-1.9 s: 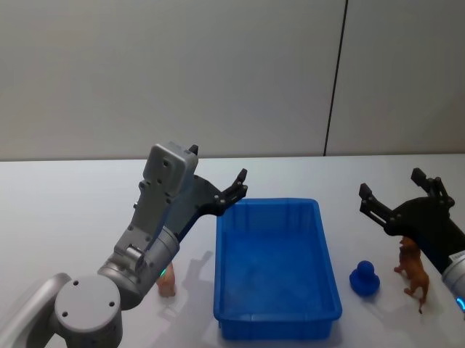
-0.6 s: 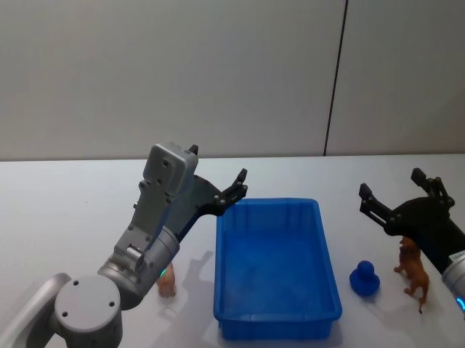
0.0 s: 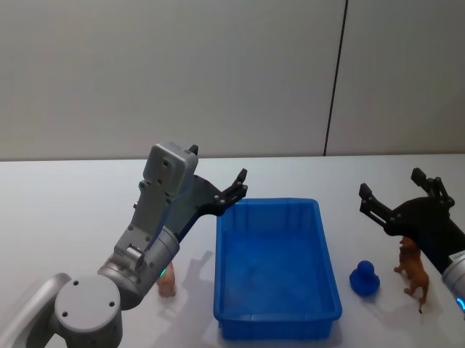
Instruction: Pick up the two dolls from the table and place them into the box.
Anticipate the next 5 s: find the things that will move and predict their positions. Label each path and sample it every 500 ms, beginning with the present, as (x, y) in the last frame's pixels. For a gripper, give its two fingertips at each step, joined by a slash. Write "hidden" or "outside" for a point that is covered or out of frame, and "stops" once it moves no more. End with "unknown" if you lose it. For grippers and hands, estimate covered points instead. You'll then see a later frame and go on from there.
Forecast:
brown toy lion: (413, 269) (413, 269) (413, 269) (413, 269) (413, 269) (413, 269) (413, 269) (413, 269) (409, 266) (406, 248) (389, 217)
robot's right gripper: (363, 191)/(412, 175) (363, 191)/(412, 175) (375, 199)/(424, 185) (401, 223)/(453, 212) (398, 247)/(446, 236) (391, 257)/(437, 247) (387, 268)/(433, 261) (385, 271)/(427, 266) (394, 271)/(416, 268) (397, 261)/(413, 258) (381, 221)/(398, 217)

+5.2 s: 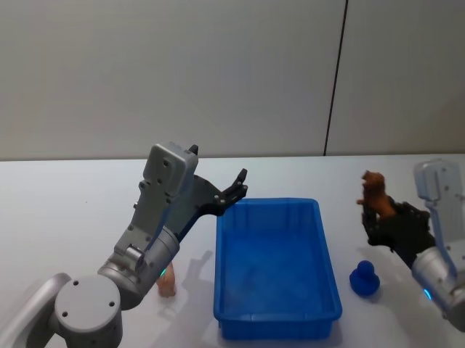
brown toy lion: (379, 202) (334, 194) (288, 211) (269, 268) stops
robot's right gripper: (368, 209)/(384, 204) (325, 197)/(340, 190) (274, 211)/(290, 201) (236, 232)/(266, 208) (251, 223)/(284, 197) (307, 207)/(346, 182) (364, 227)/(407, 207) (379, 259)/(423, 243) (371, 270)/(413, 255) (355, 279)/(394, 263) (345, 284)/(382, 267)

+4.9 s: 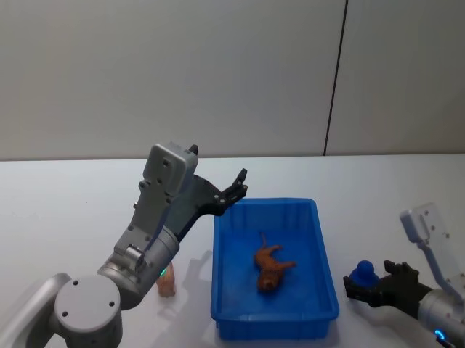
round blue toy: (364, 279) (364, 278) (365, 273) (362, 255) (338, 225) (314, 205) (294, 228) (302, 276) (283, 299) (271, 303) (271, 306)
robot's right gripper: (347, 284)/(385, 267) (344, 282)/(373, 268) (348, 278)/(365, 270) (350, 257)/(365, 250) (334, 217)/(346, 210) (299, 206)/(307, 200) (280, 230)/(286, 225) (266, 258)/(281, 243) (261, 264)/(287, 240) (282, 227)/(313, 202) (326, 196)/(362, 178)

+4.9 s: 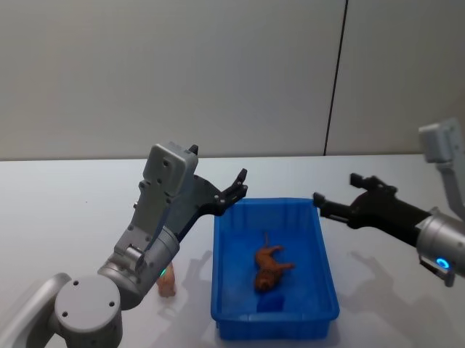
round blue toy: (270, 305) (273, 307) (274, 307) (275, 307) (275, 307) (276, 307) (277, 307) stops
pink toy pig: (164, 269) (164, 269) (164, 269) (164, 269) (164, 269) (164, 269) (164, 269) (162, 269) (163, 258) (175, 232) (187, 206)
robot's left gripper: (195, 146)/(241, 170) (194, 146)/(240, 170) (176, 160)/(223, 183) (149, 201)/(195, 219) (139, 242)/(183, 256) (146, 254)/(187, 266) (145, 256)/(186, 266) (143, 262)/(178, 270) (148, 265)/(169, 270) (148, 248)/(169, 253) (168, 205)/(189, 211)
robot's right gripper: (317, 200)/(352, 181) (366, 186)/(406, 174) (421, 182)/outside outside outside outside stops

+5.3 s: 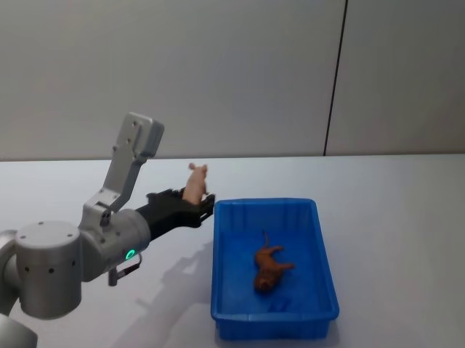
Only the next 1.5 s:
pink toy pig: (194, 191) (214, 220) (233, 250) (245, 268)
robot's left gripper: (188, 190)/(209, 197) (234, 195)/(254, 204) (249, 211)/(274, 225) (246, 208)/(281, 229)

